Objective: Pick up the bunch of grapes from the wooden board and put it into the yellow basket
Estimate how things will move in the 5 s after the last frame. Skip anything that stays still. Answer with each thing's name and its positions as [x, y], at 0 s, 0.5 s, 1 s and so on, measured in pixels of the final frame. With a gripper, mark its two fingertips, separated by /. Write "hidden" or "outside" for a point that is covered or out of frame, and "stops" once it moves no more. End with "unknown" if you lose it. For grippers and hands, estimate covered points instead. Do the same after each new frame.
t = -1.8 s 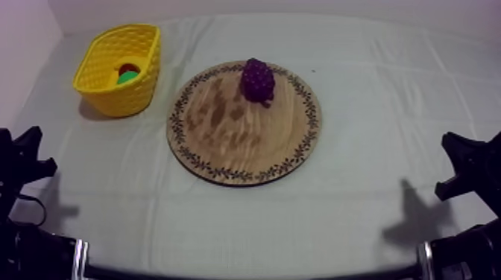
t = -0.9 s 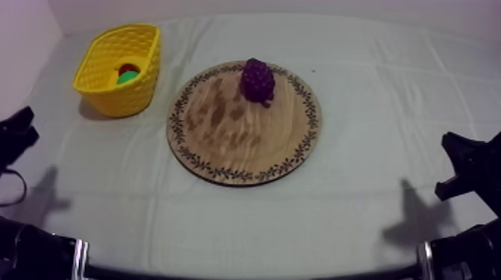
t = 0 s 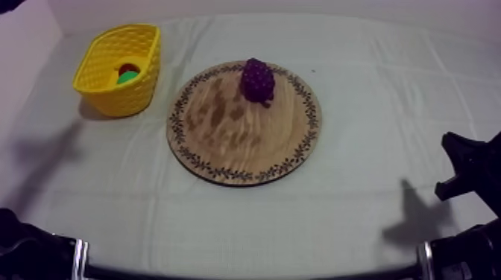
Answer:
purple toy grape bunch: [258, 81] [258, 81] [258, 81] [258, 81] [258, 81] [258, 81] [258, 81] [256, 78] [254, 74] [244, 62] [184, 35]
robot's left gripper: outside outside outside [260, 5]/[264, 5] [221, 14]/[277, 10] [221, 40]/[275, 37] [228, 70]/[276, 69] [234, 81]/[279, 80] [245, 85]/[276, 86] [234, 65]/[266, 66] [177, 36]/[212, 35]

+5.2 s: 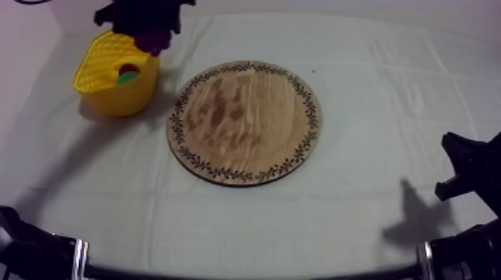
purple toy grape bunch: [151, 35] [106, 7] [105, 16] [111, 38] [108, 53] [102, 81] [110, 82] stops
robot's left gripper: [146, 38]/[182, 37] [95, 7]/[131, 0] [100, 20]/[132, 14] [109, 47]/[139, 43] [106, 50]/[136, 46] [93, 48]/[137, 38] [86, 20]/[102, 15] [34, 22]/[35, 22] [19, 97]/[19, 97] [31, 127]/[31, 127] [36, 132]/[36, 132]

